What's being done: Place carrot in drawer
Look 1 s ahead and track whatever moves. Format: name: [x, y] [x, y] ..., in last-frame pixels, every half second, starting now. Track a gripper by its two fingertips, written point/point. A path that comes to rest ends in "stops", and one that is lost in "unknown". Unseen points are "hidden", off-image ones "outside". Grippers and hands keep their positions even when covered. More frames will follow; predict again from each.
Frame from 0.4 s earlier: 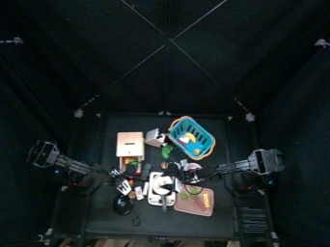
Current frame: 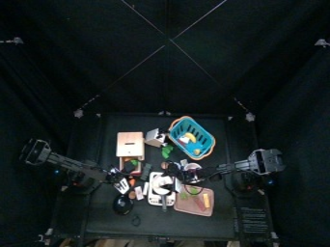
orange toy carrot: [131, 182] [130, 168] [130, 168]
left gripper: [128, 185]/[131, 178] [126, 171]/[128, 165] [125, 170]/[127, 162]

